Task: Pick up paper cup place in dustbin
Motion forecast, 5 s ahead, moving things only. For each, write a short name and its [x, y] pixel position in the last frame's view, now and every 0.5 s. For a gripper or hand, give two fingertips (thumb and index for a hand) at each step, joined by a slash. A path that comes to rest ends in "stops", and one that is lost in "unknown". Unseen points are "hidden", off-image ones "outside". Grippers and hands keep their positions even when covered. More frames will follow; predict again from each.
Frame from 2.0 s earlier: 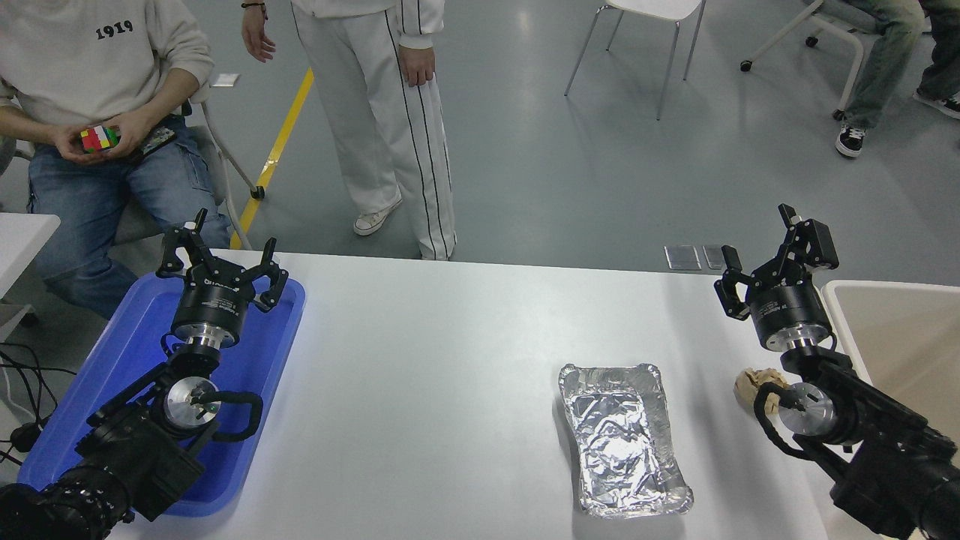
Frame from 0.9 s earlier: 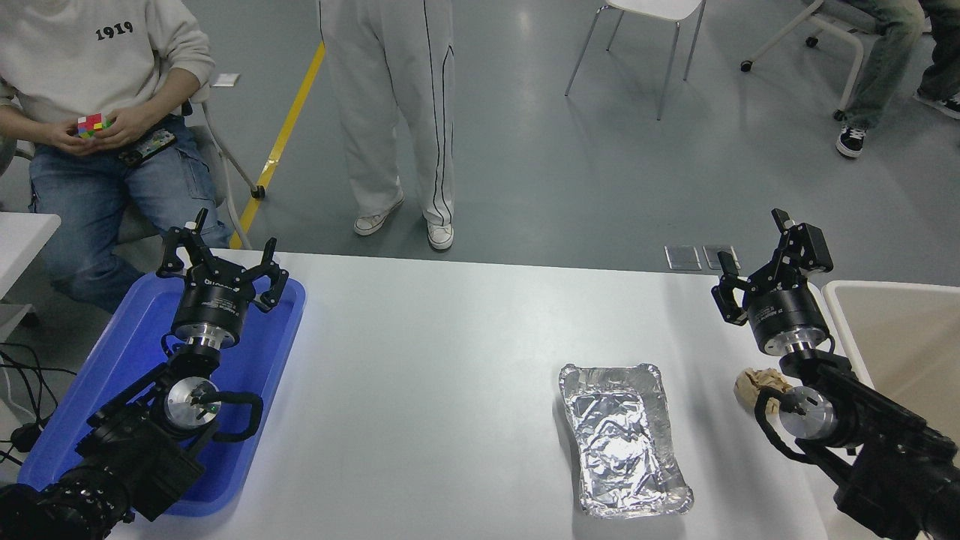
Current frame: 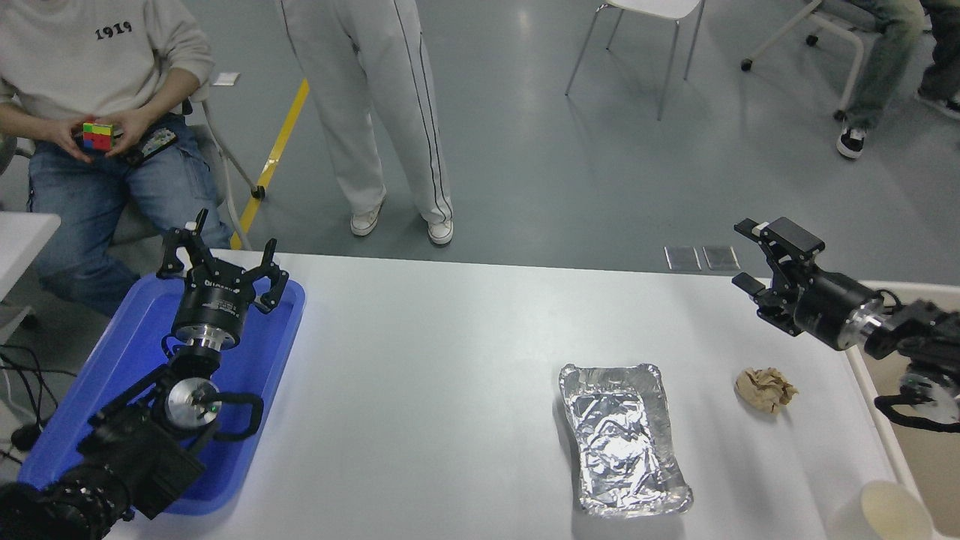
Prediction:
seated person's right hand: [101, 120]/[110, 153] [102, 123]/[110, 153] [104, 123]/[113, 153] [103, 122]/[112, 154] [103, 122]/[110, 156] [102, 124]/[110, 158] [103, 123]/[110, 155] [105, 121]/[107, 152] [110, 125]/[114, 154] [108, 119]/[105, 147] [108, 111]/[95, 137]
robot's right gripper: [734, 224]/[726, 275] [741, 261]/[776, 300] [812, 308]/[883, 327] [917, 332]/outside outside outside outside [924, 471]/outside [898, 502]/outside [895, 530]/outside outside

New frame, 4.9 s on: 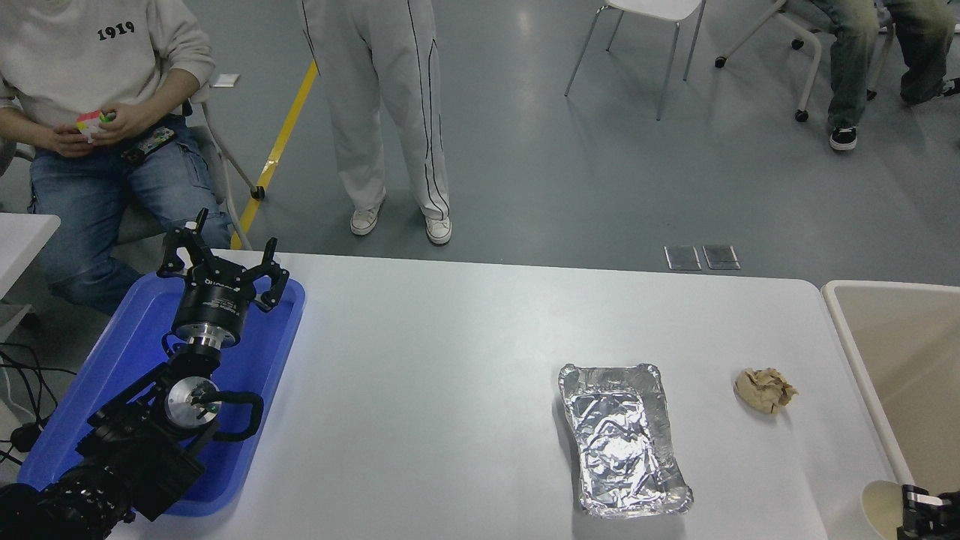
white paper cup: [881, 517] [876, 526] [888, 483] [921, 381] [936, 276] [945, 251] [957, 326] hidden hidden [951, 374] [942, 386]
seated person's left hand: [79, 129]/[91, 145] [78, 131]/[90, 144] [82, 142]/[96, 162] [81, 139]/[99, 157] [93, 135]/[102, 153] [93, 138]/[105, 160] [85, 133]/[96, 152] stops
seated person's right hand: [108, 110]/[94, 135] [108, 115]/[97, 144] [97, 122]/[99, 144] [93, 115]/[93, 133] [115, 106]/[111, 120] [116, 114]/[108, 138] [98, 120]/[111, 146] [104, 120]/[103, 147] [105, 124]/[117, 156] stops
robot's right gripper: outside outside [917, 528]/[917, 528] outside outside outside outside outside outside outside outside

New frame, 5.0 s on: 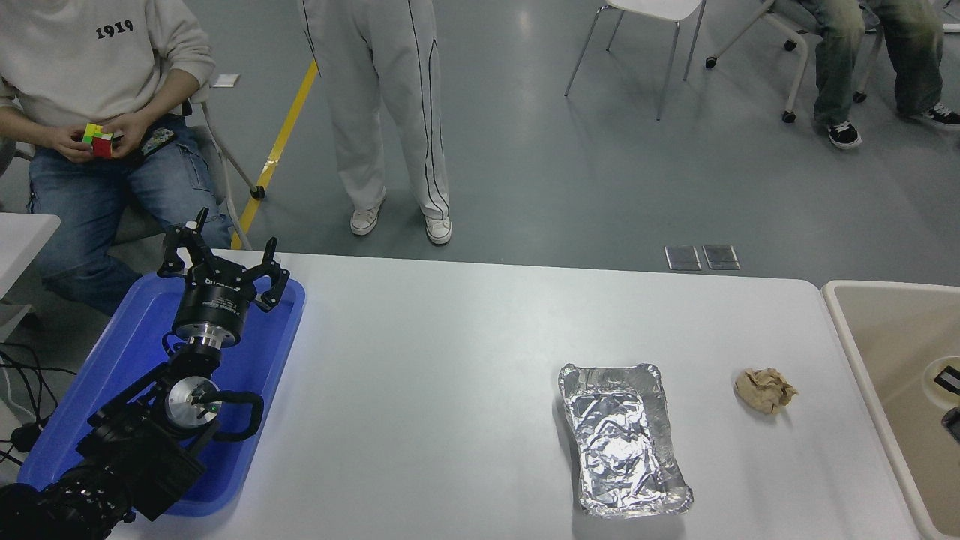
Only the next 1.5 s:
robot's right gripper: outside outside outside [945, 367]/outside

